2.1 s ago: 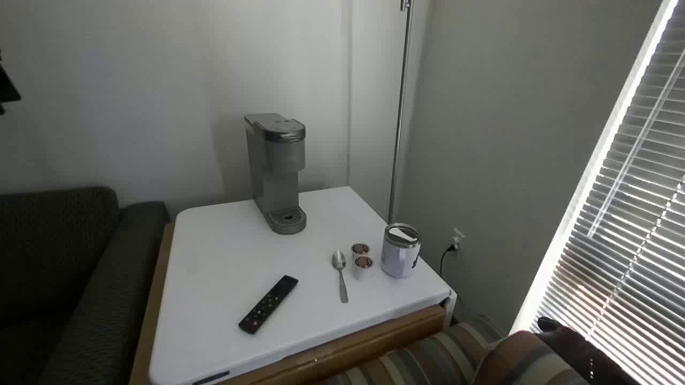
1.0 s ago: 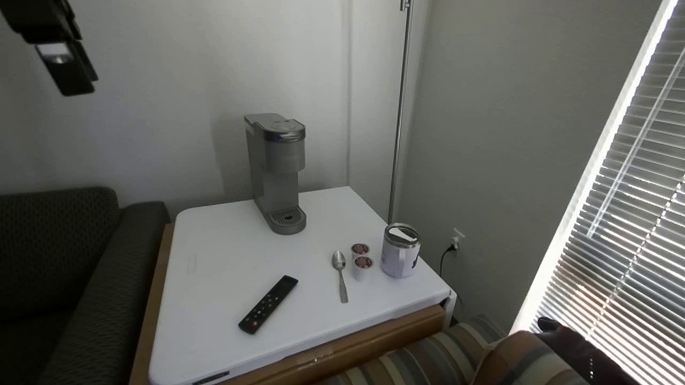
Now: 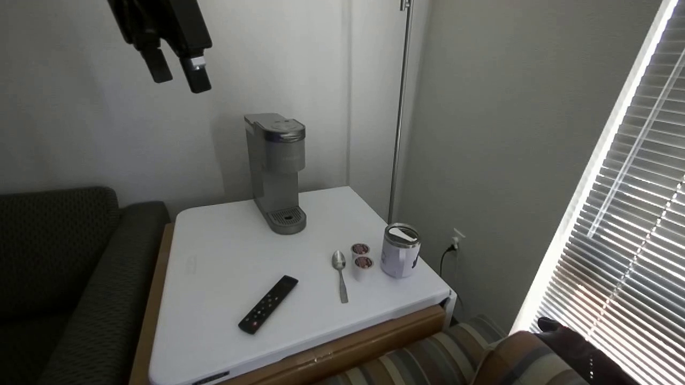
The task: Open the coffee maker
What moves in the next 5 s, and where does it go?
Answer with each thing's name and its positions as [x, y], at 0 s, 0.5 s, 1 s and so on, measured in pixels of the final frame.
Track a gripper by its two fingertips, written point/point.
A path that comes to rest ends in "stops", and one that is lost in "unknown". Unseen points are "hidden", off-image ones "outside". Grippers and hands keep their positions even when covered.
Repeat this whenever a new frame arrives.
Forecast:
gripper: [204, 89]/[166, 81] [219, 105]/[182, 92] [288, 155]/[249, 128] [287, 155]/[250, 128] [276, 145]/[260, 129] [274, 123]/[273, 122] [285, 126]/[285, 126] [289, 132]/[289, 132] [286, 133]/[286, 133] [296, 145]/[296, 145] [290, 145]/[290, 145]

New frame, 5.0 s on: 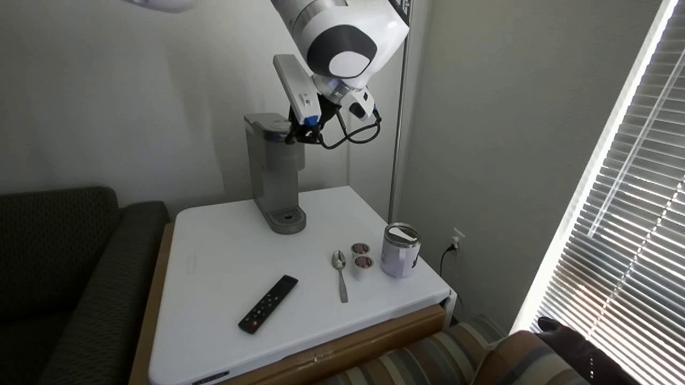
gripper: [290, 145]/[290, 145] [288, 146]/[287, 146] [286, 148]/[286, 147] [285, 146]/[285, 146] [285, 144]/[285, 144] [284, 135]/[284, 134] [284, 129]/[283, 129] [285, 125]/[284, 124] [285, 119]/[284, 119] [283, 113]/[283, 112] [282, 111]/[282, 111]

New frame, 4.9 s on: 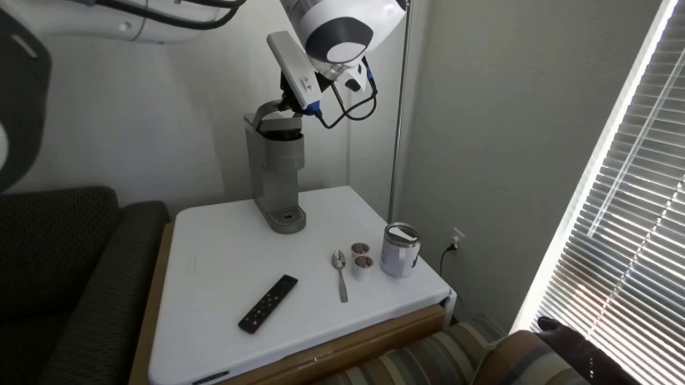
gripper: [282, 112]/[282, 112] [280, 107]/[280, 107] [275, 97]/[275, 97] [266, 85]/[266, 85] [280, 87]/[280, 86] [294, 95]/[293, 95] [290, 112]/[290, 112] [285, 111]/[284, 111] [283, 109]/[282, 109] [281, 105]/[281, 105] [278, 100]/[278, 100]

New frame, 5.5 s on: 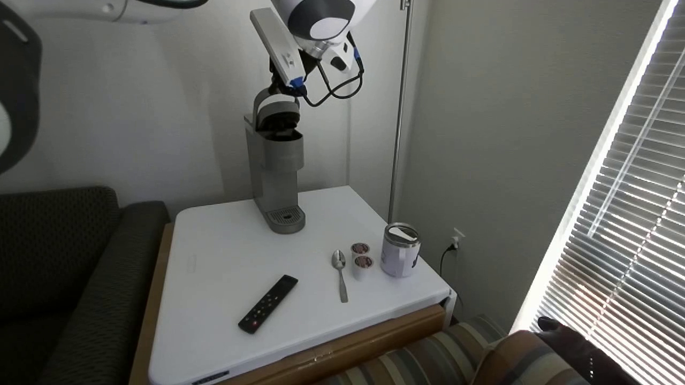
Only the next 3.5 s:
gripper: [273, 95]/[273, 95] [266, 96]/[266, 95] [261, 97]/[261, 96] [259, 97]/[259, 97] [262, 92]/[262, 92] [267, 79]/[267, 79] [271, 85]/[260, 73] [264, 95]/[240, 68]

